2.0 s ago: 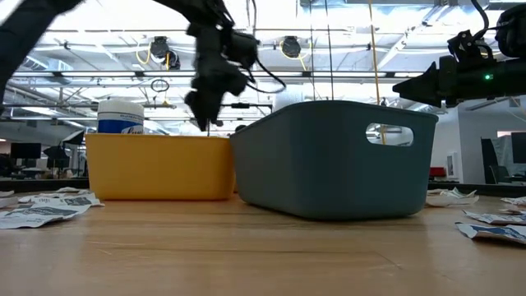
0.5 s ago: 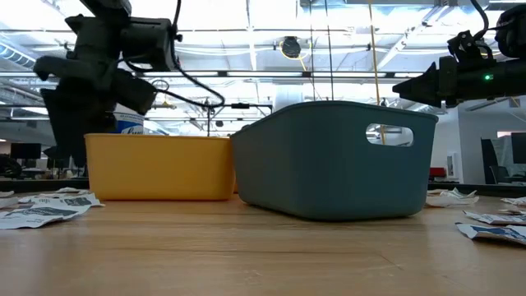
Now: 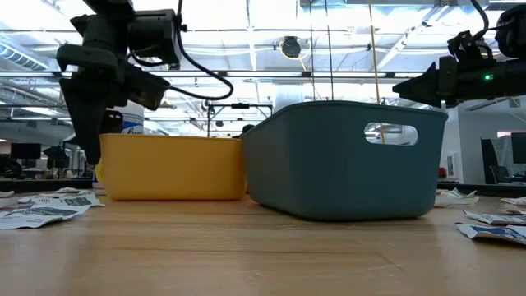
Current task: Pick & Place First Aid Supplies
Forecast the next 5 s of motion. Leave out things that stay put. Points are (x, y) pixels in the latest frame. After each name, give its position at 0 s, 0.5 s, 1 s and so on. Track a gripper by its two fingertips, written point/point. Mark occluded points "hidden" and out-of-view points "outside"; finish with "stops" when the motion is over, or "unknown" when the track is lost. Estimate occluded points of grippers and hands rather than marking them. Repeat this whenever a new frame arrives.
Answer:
yellow plastic bin: (174, 167) (187, 167) (187, 167) (187, 167) (190, 167) (197, 167) stops
beige wrapped bandage: (104, 192) (104, 192) (104, 192) (104, 192) (104, 192) (104, 192) (104, 192) (100, 178) (87, 126) (164, 101) (197, 108)
robot's left gripper: (91, 164)/(83, 150) (108, 163)/(104, 146) (86, 165)/(77, 160) (106, 167)/(99, 168) (110, 178)/(116, 180) (106, 190)/(112, 193) (101, 195)/(103, 196) (98, 177)/(98, 177) (90, 127)/(90, 127) (165, 102)/(165, 102) (205, 115)/(205, 115)

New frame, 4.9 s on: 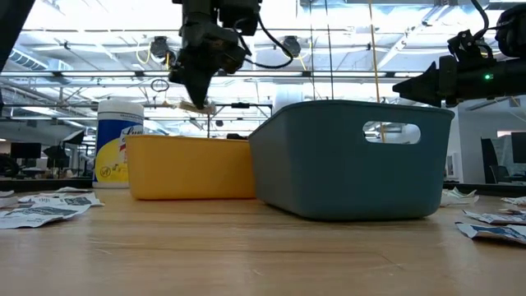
small off-white packet: (73, 191) (73, 191) (73, 191) (73, 191) (73, 191) (74, 190) (75, 190) (77, 190) (86, 184) (109, 165) hidden
robot's left gripper: (198, 110)/(198, 110) (231, 139)/(231, 139) (241, 155)/(243, 154) (234, 143)/(247, 139) (182, 135)/(196, 130) (105, 155)/(128, 151) (60, 179)/(88, 181) (74, 193)/(99, 195) (85, 194)/(86, 194) (124, 160)/(124, 160) (163, 146)/(163, 146)

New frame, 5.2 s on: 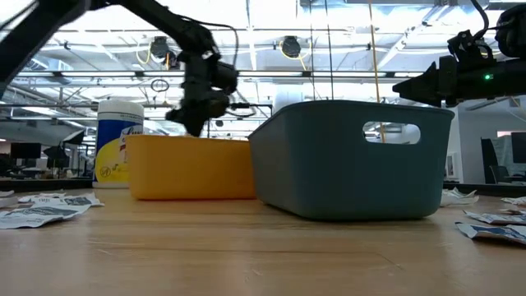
robot's left gripper: (193, 145)/(193, 144) (229, 151)/(229, 151) (234, 158)/(245, 154) (203, 143)/(222, 141) (142, 136)/(163, 134) (62, 138)/(88, 137) (11, 163)/(26, 167) outside outside outside outside

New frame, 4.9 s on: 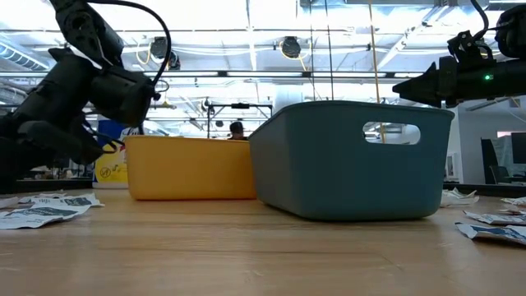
robot's left gripper: outside outside (42, 155)/(42, 155) (100, 123)/(100, 123) (198, 125)/(198, 125) (234, 150)/(234, 150) (237, 156)/(240, 156) (222, 146)/(235, 146) (204, 130)/(223, 130) (140, 125)/(161, 122) (44, 119)/(58, 111)

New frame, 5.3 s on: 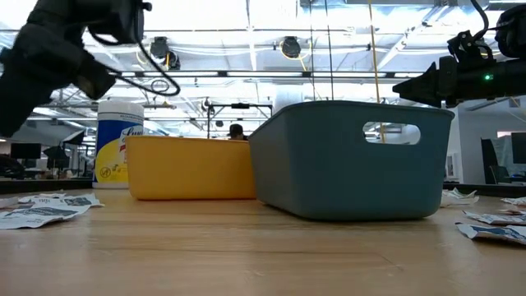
red and white packet: (13, 204) (10, 202) (8, 199) (10, 189) (36, 145) (95, 114) (180, 117) hidden hidden hidden hidden
robot's left gripper: outside/(5, 129) outside outside outside (25, 143)/(25, 143) (79, 119)/(79, 119) (183, 122)/(183, 122) (223, 133)/(223, 133) (224, 165)/(224, 165) (230, 166)/(239, 164) (216, 153)/(239, 150)

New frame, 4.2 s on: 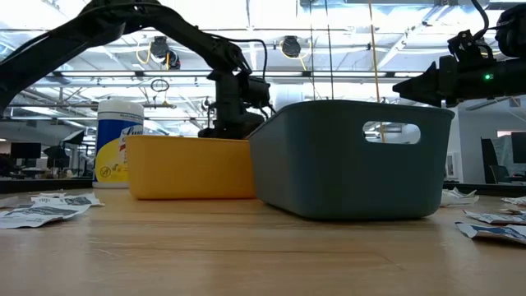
thin white packet: (49, 196) (49, 196) (49, 196) (49, 196) (49, 196) (49, 196) (49, 196) (49, 196) (43, 193) (56, 169) (76, 145)
robot's left gripper: (229, 166)/(230, 166) (225, 163)/(242, 160) (214, 144)/(236, 141) (173, 134)/(197, 131) (100, 137)/(130, 136) (46, 153)/(85, 153) (28, 182)/(70, 182) (3, 205)/(48, 205) (4, 206)/(18, 206) (22, 183)/(22, 183) (75, 144)/(75, 144)

